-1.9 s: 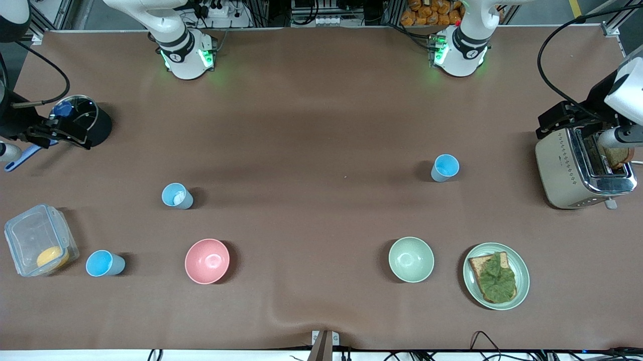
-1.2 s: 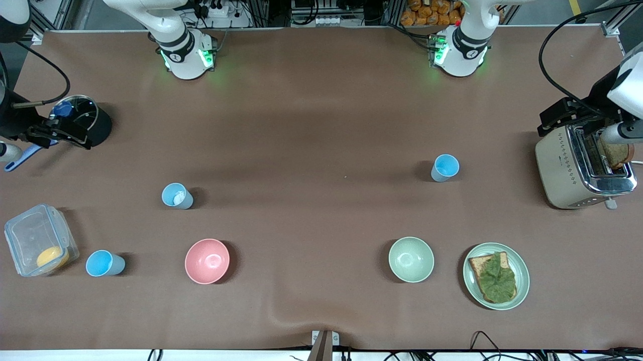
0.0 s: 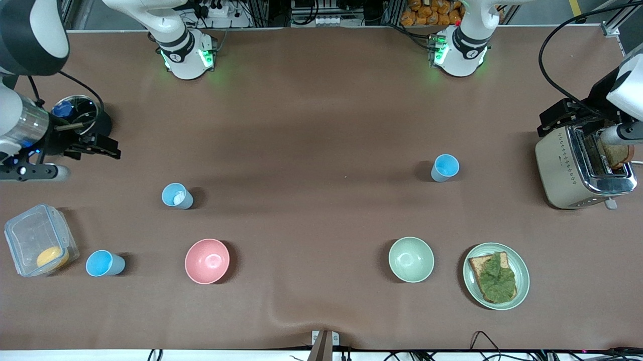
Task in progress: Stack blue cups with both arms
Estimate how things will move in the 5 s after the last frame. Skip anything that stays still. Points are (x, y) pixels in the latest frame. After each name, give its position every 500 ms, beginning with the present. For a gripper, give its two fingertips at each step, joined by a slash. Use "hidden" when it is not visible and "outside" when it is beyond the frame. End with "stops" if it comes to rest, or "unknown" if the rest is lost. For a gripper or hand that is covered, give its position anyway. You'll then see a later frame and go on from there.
blue cup with white contents: (177, 197) (177, 197) (177, 197) (178, 197) (178, 196) (183, 193) (236, 179) (314, 161) (328, 160) stops
robot's right gripper: (81, 156)/(117, 155) (102, 168)/(136, 167) (128, 195)/(159, 191) (143, 206)/(170, 200) (156, 203)/(172, 200) (168, 197)/(169, 196) (229, 181)/(230, 180) (306, 160)/(307, 161) (319, 161)/(321, 162) (297, 155)/(320, 161) (209, 178)/(241, 176)

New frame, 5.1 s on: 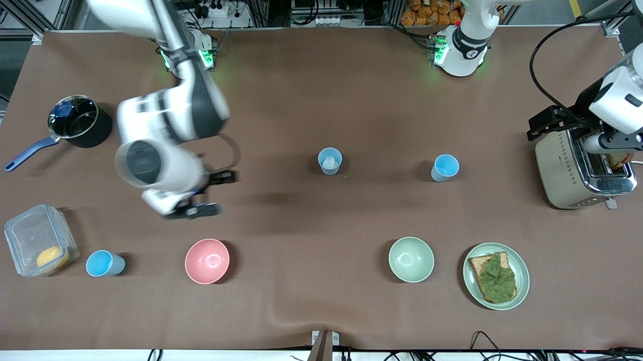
blue cup: (445, 167) (445, 167) (445, 167) (445, 167) (445, 167) (445, 167) (442, 168) (438, 169) (402, 168) (353, 161) (332, 155)
robot's left gripper: (531, 138)/(571, 136) (509, 154)/(548, 153) (453, 168)/(487, 168) (433, 167)/(463, 166) (421, 165)/(447, 164) (422, 165)/(443, 164) (432, 166)/(434, 166) (435, 166)/(436, 166) (398, 160)/(399, 160) (341, 148)/(342, 148) (329, 148)/(330, 148)
robot's right gripper: (197, 182)/(229, 179) (103, 187)/(136, 182) (75, 185)/(112, 179) (68, 156)/(105, 153) (57, 153)/(97, 150) (56, 150)/(97, 147) (56, 147)/(96, 143) (55, 147)/(95, 143) (47, 147)/(86, 145) stops

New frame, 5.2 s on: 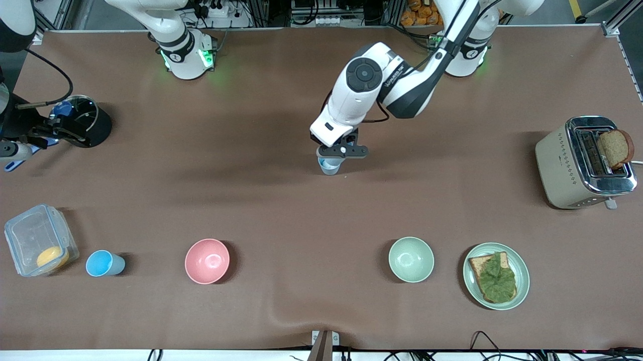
robot's left gripper: (326, 146)/(327, 146) (323, 143)/(324, 143) (324, 145)/(326, 145) (326, 147)/(327, 147) (326, 148)/(327, 148) (322, 150)/(328, 150) (327, 158)/(350, 156) (402, 146)/(437, 146) (499, 131)/(537, 134) (528, 127)/(568, 131) (526, 121)/(566, 125)

